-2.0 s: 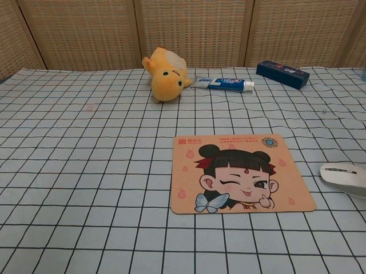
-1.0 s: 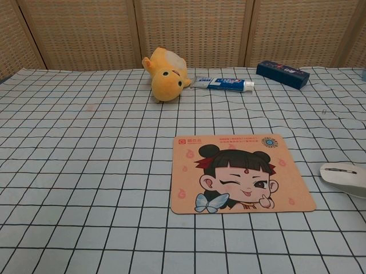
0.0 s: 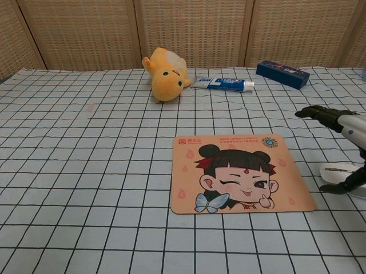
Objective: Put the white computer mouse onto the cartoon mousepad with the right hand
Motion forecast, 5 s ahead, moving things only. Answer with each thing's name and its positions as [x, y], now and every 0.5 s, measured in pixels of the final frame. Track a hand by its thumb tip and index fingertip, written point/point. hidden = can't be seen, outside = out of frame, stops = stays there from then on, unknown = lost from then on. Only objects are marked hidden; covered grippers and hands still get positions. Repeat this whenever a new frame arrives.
white computer mouse: [348, 179] [348, 179] [348, 179] [349, 179] [351, 177] [354, 174] [362, 171] [365, 169] stops
right robot hand: [320, 188]/[296, 114] [315, 185]/[295, 122] [316, 183]/[297, 127] [321, 185]/[303, 131] [328, 180]/[311, 128] [331, 169]/[318, 119] [340, 161]/[328, 113] [350, 153]/[341, 106] [352, 143]/[338, 85] [363, 128]/[340, 68] [365, 146]/[323, 100]

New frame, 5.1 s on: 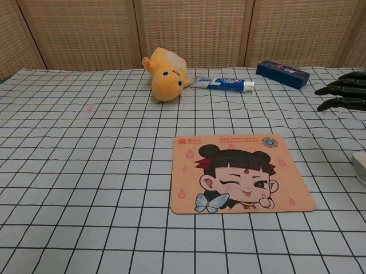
white computer mouse: [365, 168] [365, 168] [365, 168] [365, 168] [365, 168] [365, 168] [364, 166] [337, 154] [294, 141] [254, 149] [238, 161]
right robot hand: [365, 152]/[318, 109] [365, 164]/[323, 123] [365, 172]/[335, 134] [365, 180]/[341, 146] [365, 184]/[343, 154] [365, 182]/[355, 165] [365, 178]/[354, 165] [347, 164]/[322, 150] [312, 150]/[276, 136] [272, 154]/[235, 145] [256, 164]/[220, 158]

